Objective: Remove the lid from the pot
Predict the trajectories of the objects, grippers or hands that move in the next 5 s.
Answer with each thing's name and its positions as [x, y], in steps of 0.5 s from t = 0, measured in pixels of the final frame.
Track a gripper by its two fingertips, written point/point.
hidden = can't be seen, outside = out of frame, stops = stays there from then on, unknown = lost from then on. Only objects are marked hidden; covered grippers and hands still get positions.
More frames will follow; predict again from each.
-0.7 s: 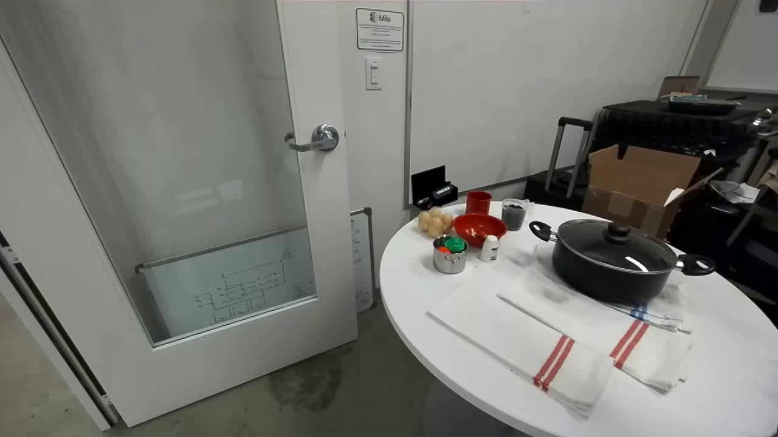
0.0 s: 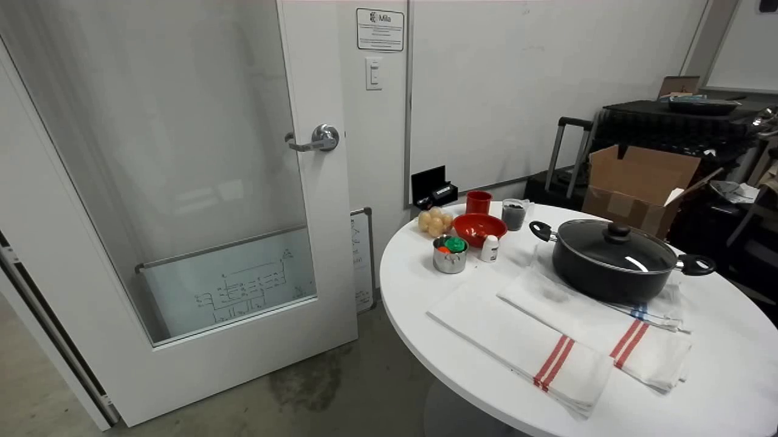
gripper: outside outside/[762, 182] [726, 186]/[709, 199] [690, 209]/[677, 220] [663, 221]/[648, 232] [643, 223]/[626, 233] [631, 225]/[615, 235] [622, 230]/[613, 236] [623, 229]/[614, 235] [630, 218]/[622, 223] [631, 209]/[624, 215]

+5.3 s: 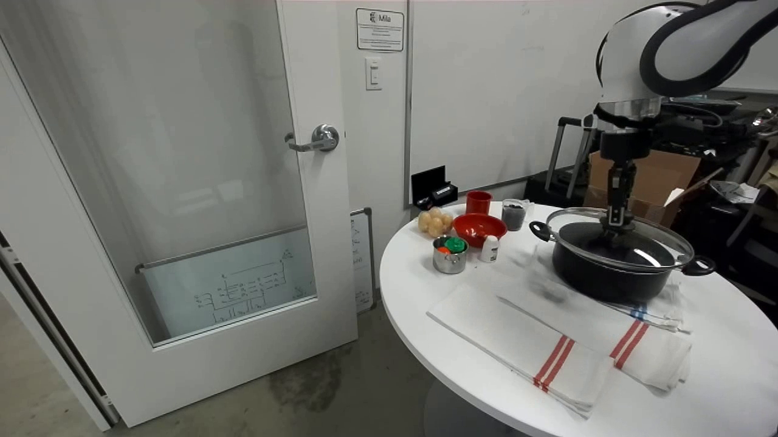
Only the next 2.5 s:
glass pot lid: [619, 237] [587, 267] [556, 302] [537, 319] stops
gripper: [619, 217]/[615, 224] [584, 244]/[583, 255] [553, 279]/[552, 291] [536, 299]/[535, 312] [531, 293]/[529, 311] [531, 268]/[530, 292]

